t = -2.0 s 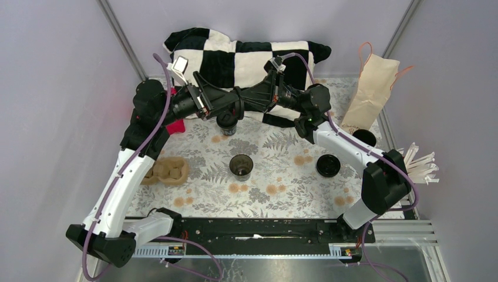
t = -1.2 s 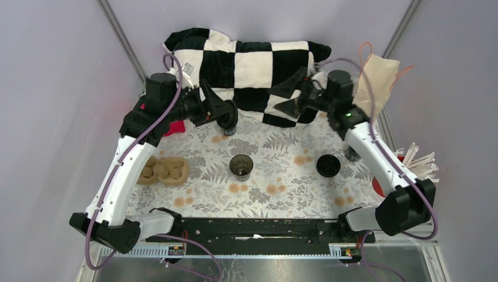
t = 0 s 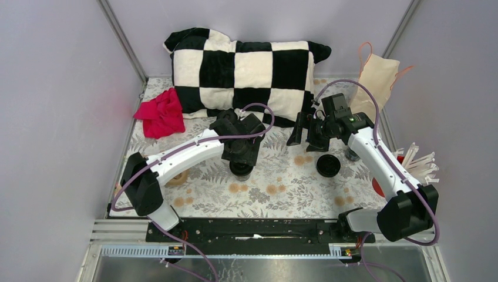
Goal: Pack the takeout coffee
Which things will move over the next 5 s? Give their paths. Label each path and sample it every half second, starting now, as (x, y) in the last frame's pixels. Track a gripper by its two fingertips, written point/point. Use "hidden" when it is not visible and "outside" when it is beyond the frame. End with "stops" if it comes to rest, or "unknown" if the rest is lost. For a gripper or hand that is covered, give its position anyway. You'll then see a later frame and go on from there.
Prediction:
robot's left gripper: (233, 160)/(250, 163) (233, 159)/(250, 163) (233, 160)/(250, 164) (231, 159)/(253, 164) (212, 164)/(228, 158) (219, 168)/(228, 163) (222, 168)/(230, 163) (224, 169)/(230, 165) (226, 168)/(231, 165) (228, 168)/(233, 165) (226, 164)/(233, 161)
robot's right gripper: (287, 144)/(306, 149) (286, 144)/(305, 150) (286, 143)/(304, 148) (285, 144)/(303, 149) (252, 164)/(264, 168) (251, 165)/(255, 167) (251, 161)/(254, 163) (252, 161)/(254, 162) (252, 164)/(255, 166) (254, 164)/(256, 165) (255, 162)/(259, 164)

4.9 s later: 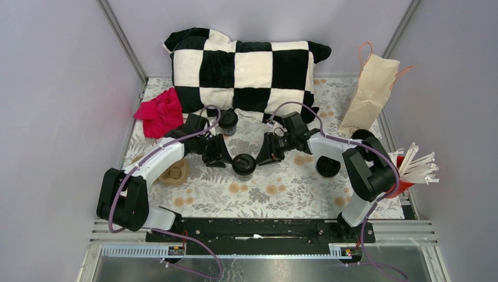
robot's left gripper: (226, 166)/(233, 162) (221, 165)/(231, 162) (228, 167)/(243, 160) (230, 170)/(242, 165) (233, 172)/(242, 167) stops
robot's right gripper: (255, 163)/(258, 164) (255, 158)/(263, 161) (247, 157)/(257, 163) (247, 164)/(256, 169) (246, 167)/(256, 172) (242, 161)/(252, 167) (245, 161)/(256, 167) (249, 161)/(259, 166) (250, 161)/(259, 168) (245, 153)/(257, 160) (246, 156)/(257, 163)

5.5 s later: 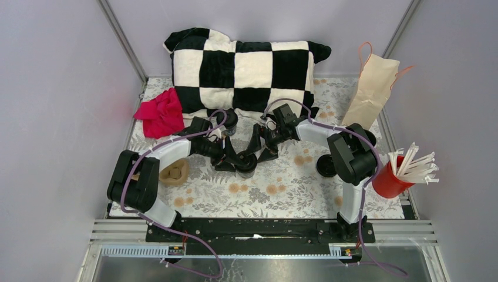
black cup lid: (246, 161) (246, 161) (247, 156) (247, 156) (247, 156) (247, 156) (246, 152) (258, 133) (260, 142) stops
black coffee cup: (246, 165) (246, 165) (247, 160) (247, 160) (247, 160) (247, 160) (247, 156) (262, 141) (264, 147) stops
robot's left gripper: (235, 172)/(242, 167) (237, 172)/(243, 167) (232, 161)/(243, 156) (209, 149)/(229, 143) (184, 137)/(207, 129) (184, 138)/(207, 130) (184, 138)/(207, 130) (184, 138)/(207, 130) (186, 138)/(209, 131) (192, 140)/(214, 134) (210, 144)/(230, 137)
robot's right gripper: (247, 157)/(259, 164) (246, 158)/(258, 166) (249, 155)/(266, 158) (242, 141)/(261, 137) (239, 158)/(258, 148) (239, 160)/(255, 150) (240, 154)/(254, 146) (253, 126)/(266, 122) (252, 130)/(271, 123) (260, 155)/(277, 146) (262, 162)/(273, 152)

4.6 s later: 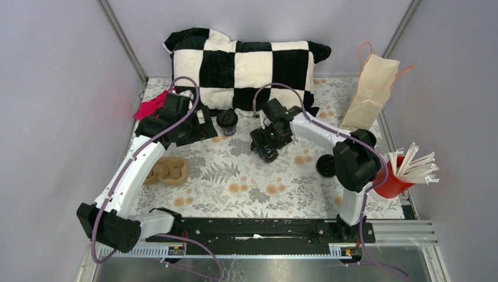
black cup lid: (260, 143) (257, 142) (251, 138) (245, 136) (245, 138) (245, 137) (247, 134) (254, 123) (249, 122) stops
black coffee cup: (265, 149) (263, 148) (257, 144) (251, 142) (251, 144) (252, 143) (253, 140) (254, 128) (249, 126) stops
robot's left gripper: (194, 141)/(216, 134) (211, 144)/(231, 137) (227, 135)/(241, 123) (236, 136)/(248, 123) (239, 141)/(250, 131) (242, 141)/(251, 134) (240, 132)/(253, 127) (246, 119)/(261, 121) (244, 118)/(259, 121) (240, 118)/(260, 122) (233, 99)/(256, 99)
robot's right gripper: (261, 157)/(278, 148) (262, 161)/(272, 152) (257, 157)/(264, 145) (253, 160)/(258, 147) (254, 163)/(258, 149) (255, 164)/(259, 151) (265, 158)/(280, 144) (282, 160)/(300, 150) (284, 160)/(304, 151) (283, 152)/(304, 143) (282, 153)/(302, 144)

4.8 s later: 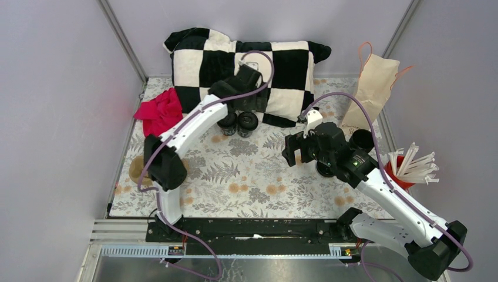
robot's left gripper: (238, 106)/(261, 107) (213, 113)/(234, 107) (162, 155)/(172, 142) (163, 170)/(167, 157) (145, 168)/(155, 152) (153, 172)/(158, 164) (155, 177)/(161, 164) (156, 176)/(160, 164) (155, 172)/(158, 160) (157, 174)/(160, 164) (157, 173)/(159, 166)
robot's right gripper: (283, 153)/(303, 143) (281, 157)/(300, 147) (279, 165)/(297, 154) (278, 168)/(295, 156) stops

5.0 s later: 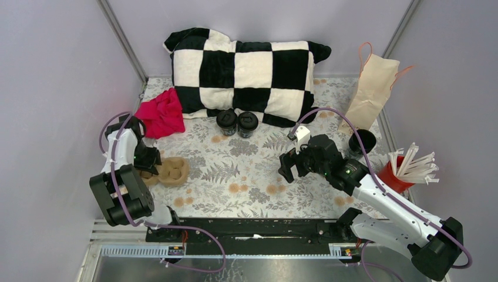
cardboard cup carrier: (160, 171) (162, 162) (174, 168) (184, 176) (186, 173) stops
robot's left gripper: (156, 173)/(159, 166) (157, 164)/(159, 157) (172, 166)/(175, 159) (182, 178)/(184, 170) (184, 175)/(186, 168) (185, 174)/(186, 166) (185, 173)/(187, 166) (186, 173)/(187, 165) (186, 172)/(187, 165) (186, 172)/(187, 164) (177, 166)/(192, 147)
robot's right gripper: (279, 171)/(295, 157) (278, 171)/(294, 157) (276, 172)/(292, 159) (228, 165)/(239, 160) (215, 172)/(222, 172) (214, 175)/(222, 174) (212, 174)/(220, 174) (211, 174)/(219, 173) (212, 174)/(217, 173) (212, 171)/(214, 171) (215, 169)/(216, 169)

